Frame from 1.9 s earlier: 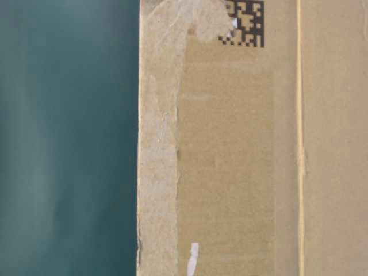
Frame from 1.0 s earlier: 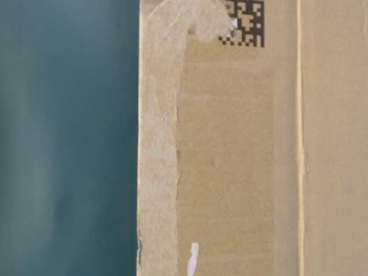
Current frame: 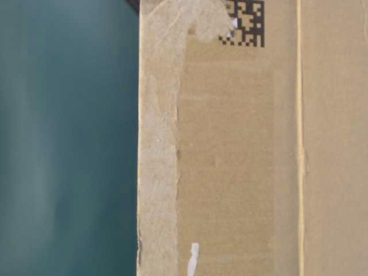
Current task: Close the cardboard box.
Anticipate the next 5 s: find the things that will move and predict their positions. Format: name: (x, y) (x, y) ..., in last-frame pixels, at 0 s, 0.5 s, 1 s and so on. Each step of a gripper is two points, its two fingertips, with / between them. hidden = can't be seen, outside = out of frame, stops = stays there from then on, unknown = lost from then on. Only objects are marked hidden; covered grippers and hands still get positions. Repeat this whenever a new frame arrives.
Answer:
cardboard box: (253, 138) (253, 138) (253, 138) (253, 138) (253, 138) (253, 138) (253, 138) (253, 138) (253, 138) (275, 139) (286, 143)
left gripper: outside outside (221, 201)/(221, 201) (207, 145)/(207, 145) (222, 129)/(222, 129) (231, 120)/(231, 120) (231, 120)/(231, 120) (232, 122)/(232, 122) (232, 122)/(232, 122) (237, 122)/(232, 120) (237, 122)/(232, 120)
right gripper: (164, 29)/(164, 29) (198, 89)/(198, 89) (241, 92)/(241, 92) (241, 92)/(241, 92) (241, 92)/(241, 92) (207, 86)/(206, 86) (154, 78)/(151, 78) outside outside (209, 33)/(201, 35) (256, 39)/(248, 42)

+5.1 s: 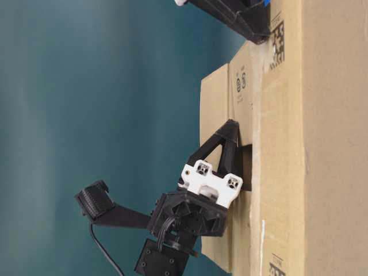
cardboard box: (289, 144) (281, 146) (281, 146) (280, 146) (281, 146) (284, 145) (300, 141) stops
left gripper: (237, 122)/(232, 120) (170, 114)/(165, 111) (165, 146)/(161, 143) (178, 154)/(175, 151) (188, 156)/(184, 153) (197, 156)/(193, 153) (241, 172)/(239, 168) (247, 174)/(244, 170) (252, 180)/(245, 175) (253, 209)/(246, 205) (255, 238)/(246, 234)
right gripper: (266, 41)/(258, 44) (266, 41)/(257, 44) (266, 41)/(257, 44) (265, 42)/(257, 45) (263, 43)/(255, 46) (261, 45)/(252, 47) (252, 51)/(244, 54) (242, 60)/(235, 63) (250, 64)/(243, 67) stops

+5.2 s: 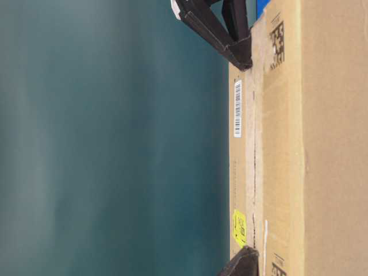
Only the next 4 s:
right gripper: (251, 67)/(243, 70) (251, 67)/(243, 70) (251, 67)/(243, 70) (251, 67)/(243, 70) (249, 60)/(241, 63) (250, 56)/(241, 60) stops

